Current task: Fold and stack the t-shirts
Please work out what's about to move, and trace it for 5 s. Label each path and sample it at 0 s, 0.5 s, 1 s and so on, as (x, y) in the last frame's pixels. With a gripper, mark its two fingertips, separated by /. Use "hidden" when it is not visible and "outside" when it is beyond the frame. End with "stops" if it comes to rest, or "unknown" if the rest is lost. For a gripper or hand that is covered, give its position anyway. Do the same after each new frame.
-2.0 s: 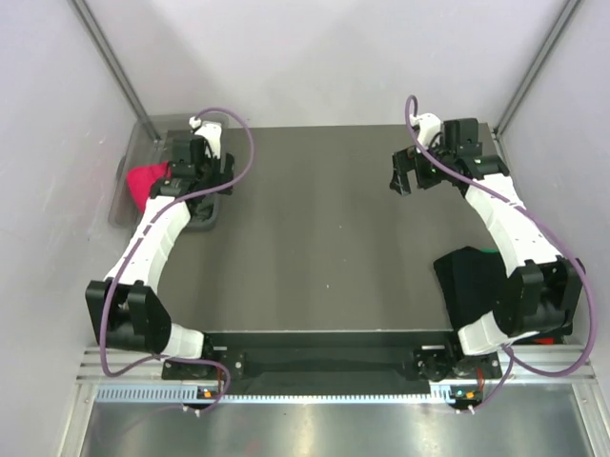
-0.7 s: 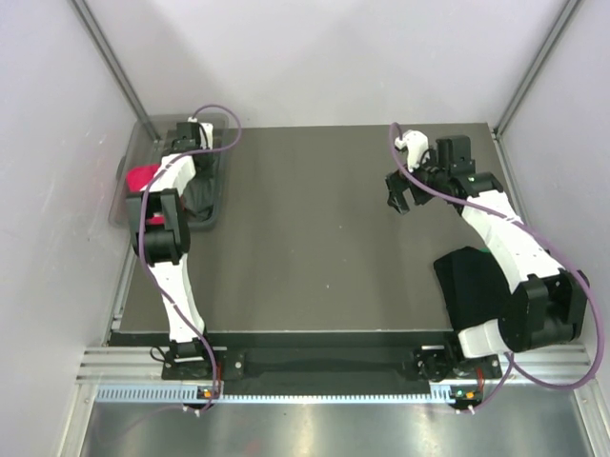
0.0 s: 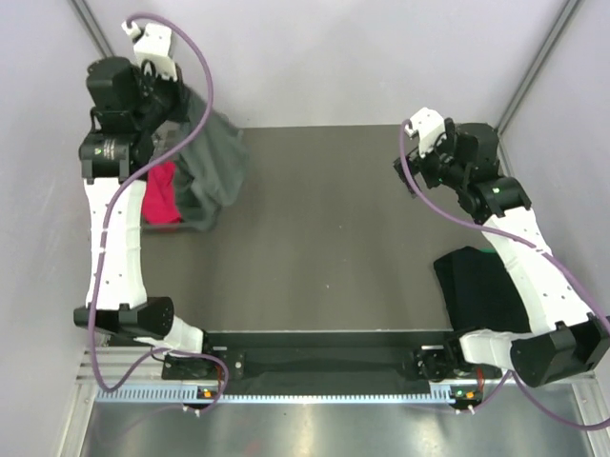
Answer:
grey t-shirt: (204, 160) (299, 196) (310, 238) (312, 245) (312, 245) (312, 244) (341, 222) (362, 219) (362, 224) stops
robot's left gripper: (193, 91)/(193, 91) (283, 131)/(283, 131) (283, 169)/(294, 177) (205, 215)/(219, 221) (202, 236)/(216, 240) (204, 238)/(218, 242) (219, 217)/(231, 223) (295, 251)/(300, 262) (290, 263)/(295, 275) (296, 271)/(296, 271) (278, 258)/(278, 258)
robot's right gripper: (401, 175)/(431, 150) (394, 206)/(416, 182) (378, 246)/(385, 218) (341, 295)/(335, 270) (317, 294)/(312, 277) (314, 265)/(314, 265) (367, 112)/(367, 112) (401, 150)/(401, 150) (401, 158)/(401, 158) (402, 164)/(402, 164) (425, 168)/(425, 168)

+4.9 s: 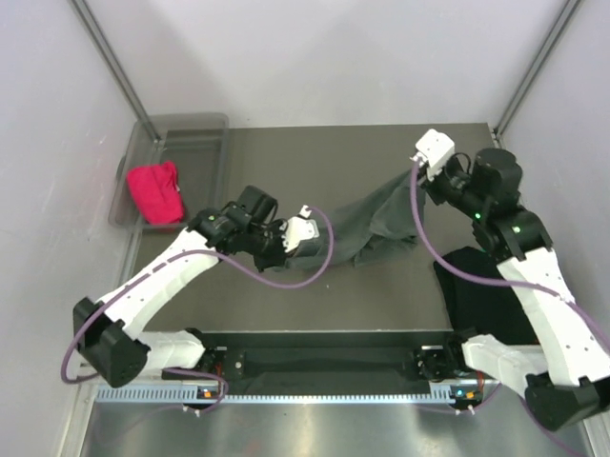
grey t-shirt: (364, 228) (370, 204) (357, 207) (354, 253) (353, 260) (353, 262) (353, 262) (353, 262) (353, 262) (353, 262) (355, 251)
robot's left gripper: (285, 265)/(285, 265) (247, 182)/(247, 182) (191, 157)/(191, 157) (243, 183)/(243, 183) (263, 198)/(263, 198) (267, 196)/(267, 196) (263, 198)/(263, 198) (262, 198)/(262, 198) (260, 199)/(260, 199) (260, 200)/(260, 200) (262, 190)/(262, 190)
robot's right gripper: (418, 169)/(418, 169) (468, 125)/(468, 125) (495, 163)/(495, 163) (437, 183)/(437, 183) (426, 198)/(440, 187) (415, 258)/(417, 246) (408, 255)/(408, 242) (410, 253)/(410, 241) (409, 252)/(408, 244) (409, 246)/(409, 244) (431, 172)/(431, 172)

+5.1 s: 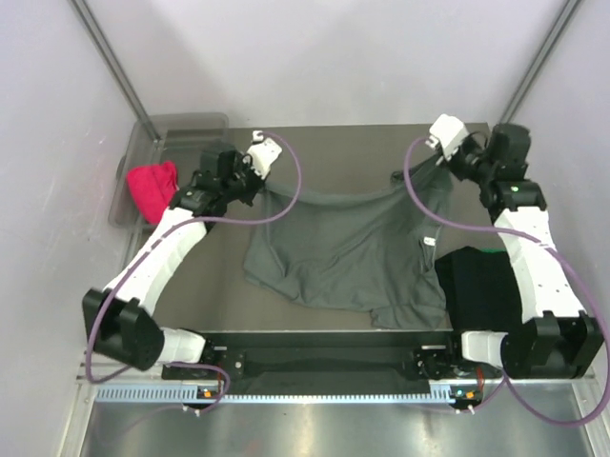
grey t-shirt: (356, 248) (353, 245) (351, 243) (348, 252) (341, 278) (338, 242) (334, 224) (334, 222) (333, 225) (333, 229) (333, 233)
robot's left gripper: (261, 184)/(261, 184) (222, 148)/(222, 148) (153, 158)/(153, 158) (219, 163)/(219, 163) (256, 196)/(256, 196) (263, 167)/(263, 167) (267, 144)/(267, 144) (268, 143)/(268, 143) (264, 148)/(264, 148) (259, 154)/(259, 154) (257, 161)/(257, 161)
robot's right gripper: (443, 152)/(443, 152) (498, 134)/(498, 134) (581, 180)/(581, 180) (510, 129)/(510, 129) (437, 180)/(437, 180) (426, 154)/(426, 154) (426, 142)/(426, 142) (431, 152)/(431, 152) (433, 171)/(433, 171) (429, 190)/(429, 190) (425, 204)/(425, 204)

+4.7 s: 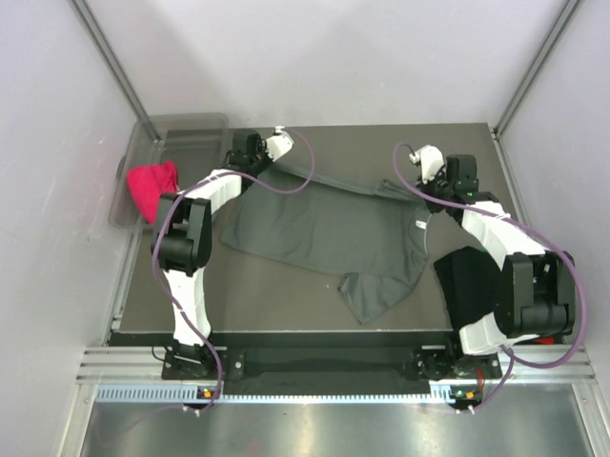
robot's left gripper: (257, 159)/(257, 159) (256, 171)/(256, 171) (251, 164)/(257, 171) (261, 163)/(267, 168) (255, 175)/(261, 179) (232, 179)/(244, 186) (240, 189)/(251, 195) (248, 192)/(254, 195) (249, 194)/(249, 194) (239, 192)/(243, 195) (249, 159)/(262, 171)
robot's right gripper: (426, 199)/(426, 199) (424, 210)/(424, 210) (412, 228)/(419, 223) (403, 209)/(409, 204) (377, 221)/(381, 217) (378, 212)/(382, 208) (393, 208)/(398, 204) (397, 211)/(401, 208) (402, 214)/(406, 211) (402, 215)/(407, 211) (413, 213)/(423, 207)

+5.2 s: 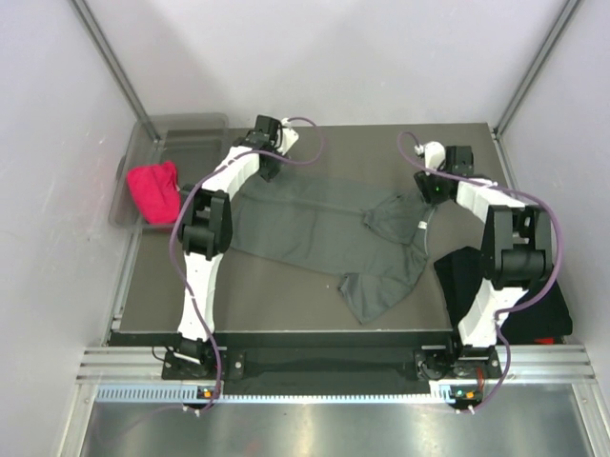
grey t-shirt: (333, 233) (333, 233) (333, 233) (338, 229) (341, 226) stops
robot's left gripper: (252, 163)/(266, 176) (245, 155)/(261, 167) (243, 158)/(259, 169) (244, 159)/(260, 168) (248, 163)/(260, 169) (244, 159)/(260, 166) (250, 166)/(270, 179) (228, 201)/(248, 211) (230, 207)/(249, 217) (230, 208)/(249, 218) (234, 225)/(249, 235)
robot's right gripper: (424, 200)/(437, 194) (425, 190)/(438, 185) (426, 200)/(426, 199) (427, 188)/(427, 188) (427, 181)/(427, 181) (426, 178)/(436, 174) (441, 199)/(451, 190) (410, 290)/(411, 278) (394, 301)/(392, 291) (392, 308)/(390, 298) (392, 300)/(392, 300)

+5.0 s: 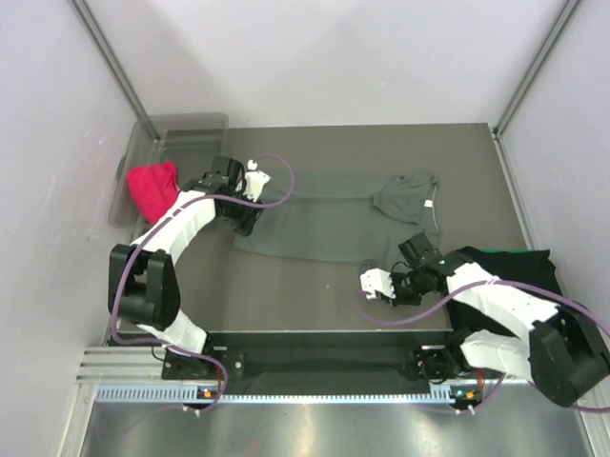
grey t-shirt: (343, 224) (343, 224) (343, 224) (343, 220) (342, 213) (342, 208) (341, 202) stops
robot's left gripper: (235, 223)/(250, 233) (232, 239)/(243, 248) (235, 247)/(245, 256) (239, 251)/(239, 251) (238, 231)/(238, 231) (240, 216)/(240, 216) (244, 205)/(244, 205) (245, 188)/(249, 192) (249, 178)/(254, 182) (253, 212)/(256, 213) (252, 212)/(254, 214)
robot's right gripper: (391, 301)/(391, 301) (395, 294)/(395, 294) (395, 293)/(395, 293) (395, 292)/(395, 292) (412, 252)/(412, 252) (417, 205)/(417, 205) (410, 170)/(410, 170) (406, 170)/(409, 167) (402, 168)/(406, 165) (389, 200)/(392, 198) (373, 193)/(376, 191)

